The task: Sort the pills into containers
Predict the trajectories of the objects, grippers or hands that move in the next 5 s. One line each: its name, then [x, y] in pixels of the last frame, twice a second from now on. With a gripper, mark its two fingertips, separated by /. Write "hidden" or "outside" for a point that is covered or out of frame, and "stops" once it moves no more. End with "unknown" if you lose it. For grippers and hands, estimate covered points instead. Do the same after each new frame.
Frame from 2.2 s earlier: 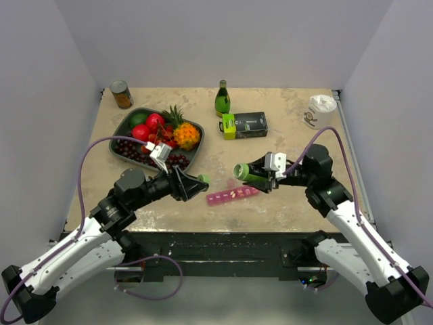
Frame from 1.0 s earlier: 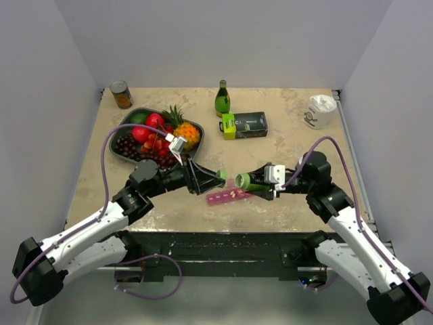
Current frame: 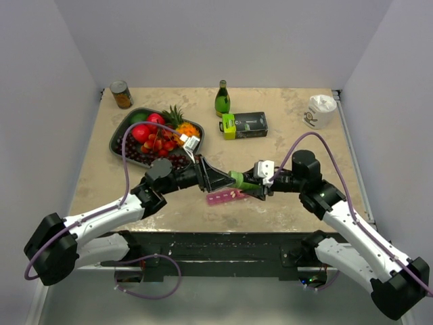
green pill bottle: [246, 182] [248, 179] [248, 181] [247, 185] [243, 188] [241, 184] [242, 180] [248, 174] [253, 172] stops
green bottle cap: [234, 178] [237, 175] [239, 175] [238, 178] [235, 180] [232, 176] [234, 173] [240, 170] [244, 168] stops
robot's left gripper: [231, 177]/[235, 180] [234, 174]/[240, 176] [235, 174]/[242, 178] [236, 176]/[242, 182] [233, 179]/[236, 188] [226, 182]/[232, 195] [215, 184]/[222, 202] [203, 165]/[216, 179] [215, 163]/[228, 167] [222, 163]/[235, 164] [233, 164]/[244, 164]
robot's right gripper: [240, 189]/[242, 174] [242, 188]/[244, 173] [243, 190]/[246, 176] [240, 194]/[243, 180] [236, 199]/[238, 186] [235, 192]/[236, 178] [235, 190]/[236, 175] [244, 179]/[248, 164] [250, 175]/[255, 160] stops

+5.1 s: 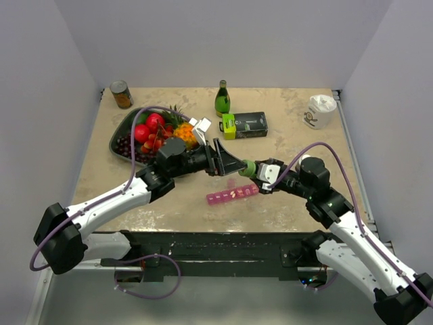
green pill bottle: [256, 171] [257, 171] [252, 180] [247, 188] [251, 177] [257, 162] [258, 159] [258, 160] [253, 171] [245, 186] [253, 167]
green bottle cap: [248, 168] [249, 168] [244, 175] [239, 182] [243, 172] [250, 158] [251, 155] [251, 155] [247, 164] [239, 177] [247, 162]
robot's left gripper: [236, 164]/[247, 165] [245, 167]/[252, 168] [244, 180]/[248, 188] [237, 173]/[237, 193] [219, 164]/[225, 175] [233, 153]/[241, 150] [246, 148]/[253, 144] [251, 153]/[257, 152] [250, 162]/[253, 167] [241, 163]/[240, 185] [215, 139]/[224, 151]
robot's right gripper: [251, 176]/[256, 161] [251, 176]/[256, 161] [246, 197]/[249, 183] [238, 205]/[238, 193] [247, 188]/[250, 173] [258, 162]/[263, 148] [258, 160]/[264, 146] [258, 160]/[264, 147] [251, 177]/[257, 164] [235, 200]/[236, 189] [247, 177]/[252, 163]

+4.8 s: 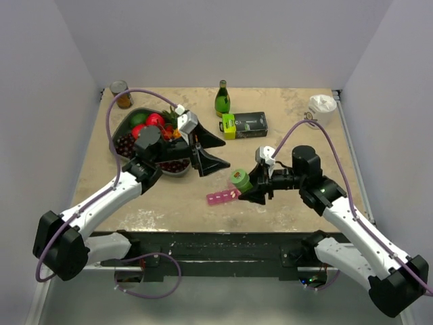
green pill bottle: [245, 185] [257, 161] [260, 155] [261, 156] [256, 171] [251, 182] [258, 173] [258, 170] [257, 168] [244, 185] [241, 190]
green bottle cap: [239, 177] [250, 156] [253, 150] [254, 150] [249, 163] [245, 174] [250, 170] [251, 166] [249, 163] [236, 178] [234, 183]
robot's left gripper: [225, 143]/[230, 163] [226, 139]/[236, 138] [248, 145]/[259, 144] [252, 148]/[258, 148] [249, 161]/[251, 169] [229, 148]/[231, 168] [235, 151]/[241, 156] [247, 159]/[260, 164] [251, 163]/[256, 167] [239, 173]/[240, 187] [229, 168]/[230, 192]
robot's right gripper: [239, 195]/[240, 182] [262, 158]/[268, 145] [264, 155]/[270, 142] [264, 159]/[269, 146] [251, 183]/[256, 171] [241, 194]/[243, 183] [256, 179]/[259, 164] [258, 174]/[261, 160] [258, 174]/[262, 160] [241, 194]/[242, 180] [237, 199]/[237, 188]

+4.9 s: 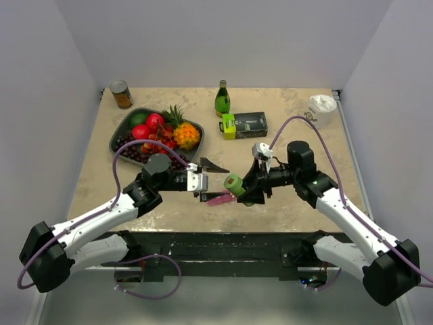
green pill bottle: [240, 190] [245, 191] [250, 190] [245, 192] [241, 194] [210, 185] [161, 184] [145, 184] [144, 184] hidden [144, 184]
green bottle cap: [233, 182] [237, 187] [241, 188] [237, 189] [232, 190] [199, 181] hidden hidden [141, 176] hidden hidden
robot's left gripper: [229, 172]/[229, 193] [222, 157]/[226, 185] [235, 169]/[238, 190] [241, 176]/[247, 195] [244, 179]/[248, 191] [200, 177]/[209, 183] [151, 178]/[165, 177] [132, 179]/[150, 174] [134, 167]/[155, 163] [197, 172]/[207, 176] [209, 169]/[217, 170]
robot's right gripper: [237, 198]/[236, 187] [243, 201]/[242, 187] [249, 198]/[248, 183] [249, 196]/[248, 181] [249, 197]/[248, 182] [247, 197]/[250, 171] [251, 184]/[263, 160] [251, 195]/[259, 171] [256, 202]/[254, 176] [251, 201]/[244, 179] [246, 197]/[244, 176]

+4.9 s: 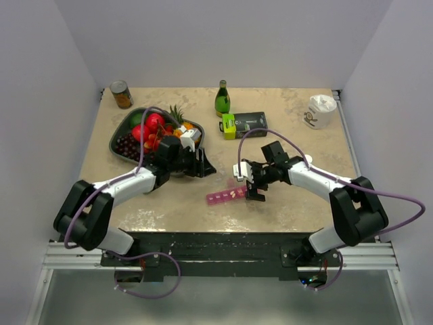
robot's left gripper: [206, 168]/[215, 170] [220, 169]/[226, 170] [228, 176]/[230, 176] [236, 186]/[236, 186] [232, 189]/[232, 189] [234, 180]/[234, 180] [235, 190]/[235, 190] [228, 187]/[228, 187] [229, 181]/[229, 181] [231, 191]/[231, 191] [219, 168]/[225, 170]
robot's right gripper: [247, 199]/[244, 177] [247, 197]/[244, 181] [246, 196]/[244, 186] [246, 195]/[244, 185] [246, 195]/[244, 185] [245, 195]/[244, 185] [245, 194]/[244, 184] [245, 194]/[244, 184] [244, 194]/[243, 184] [244, 194]/[243, 184] [244, 197]/[243, 176]

